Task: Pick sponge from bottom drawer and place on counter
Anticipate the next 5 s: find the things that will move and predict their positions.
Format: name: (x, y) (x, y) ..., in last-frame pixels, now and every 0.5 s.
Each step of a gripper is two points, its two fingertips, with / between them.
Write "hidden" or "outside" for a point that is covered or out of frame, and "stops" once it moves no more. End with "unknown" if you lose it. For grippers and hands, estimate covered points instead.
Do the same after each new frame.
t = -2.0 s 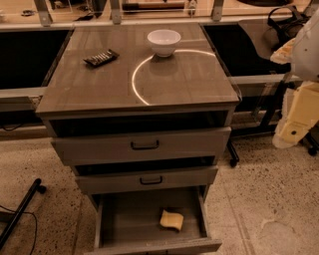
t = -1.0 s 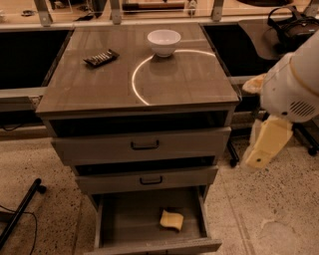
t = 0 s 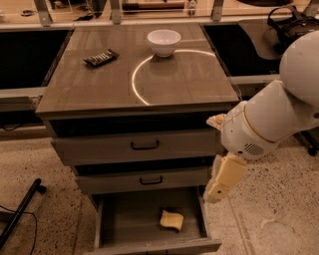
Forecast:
robot gripper with yellow fingers: (208, 121)/(209, 200) (205, 143)/(206, 218) (202, 166)/(202, 236) (200, 172)/(200, 239) (198, 178)/(198, 242) (195, 186)/(196, 247) (192, 199)/(192, 253) (191, 199)/(192, 253) (192, 202)/(190, 252) (187, 206)/(184, 252) (183, 205)/(180, 250)

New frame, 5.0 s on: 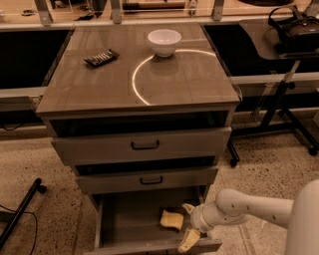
yellow sponge: (171, 220) (171, 220) (171, 220) (171, 220) (171, 220) (171, 220) (171, 220) (171, 220) (171, 220) (173, 218) (178, 211)
robot gripper with yellow fingers: (183, 205)/(180, 250) (180, 203)/(176, 245) (177, 199)/(173, 238) (176, 198)/(172, 237) (175, 198)/(171, 236) (173, 198)/(170, 235) (171, 199)/(168, 235) (171, 204)/(168, 233) (170, 209)/(168, 231) (171, 210)/(170, 228) (176, 202)/(176, 220)

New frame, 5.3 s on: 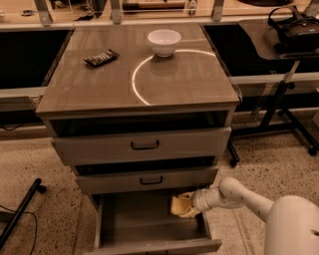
yellow sponge: (182, 206) (182, 209) (182, 210) (189, 206) (196, 201) (197, 198) (198, 195) (199, 188) (203, 170) (207, 166) (212, 154)
robot gripper with yellow fingers: (179, 197)/(180, 216) (177, 200)/(180, 219) (177, 201)/(181, 221) (182, 196)/(189, 218) (189, 189)/(197, 213) (190, 186)/(198, 211) (190, 182)/(200, 207) (189, 175)/(202, 201) (191, 156)/(206, 183) (195, 152)/(211, 179) (200, 139)/(217, 167)

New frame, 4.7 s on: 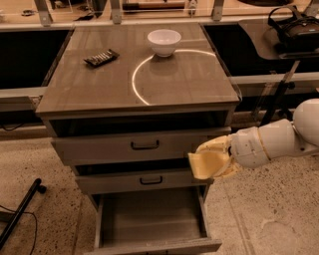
yellow sponge: (209, 165) (215, 141) (224, 103) (222, 95) (209, 80) (200, 71) (191, 62) (187, 59) (185, 55) (183, 56) (180, 70)
robot gripper with yellow fingers: (197, 150)/(213, 177) (203, 127)/(219, 155) (212, 89)/(224, 120) (210, 81)/(222, 112) (198, 65)/(209, 96) (191, 56)/(199, 86) (184, 47)/(188, 76) (181, 45)/(184, 72) (179, 42)/(181, 68) (181, 35)/(180, 66) (185, 23)/(181, 72)

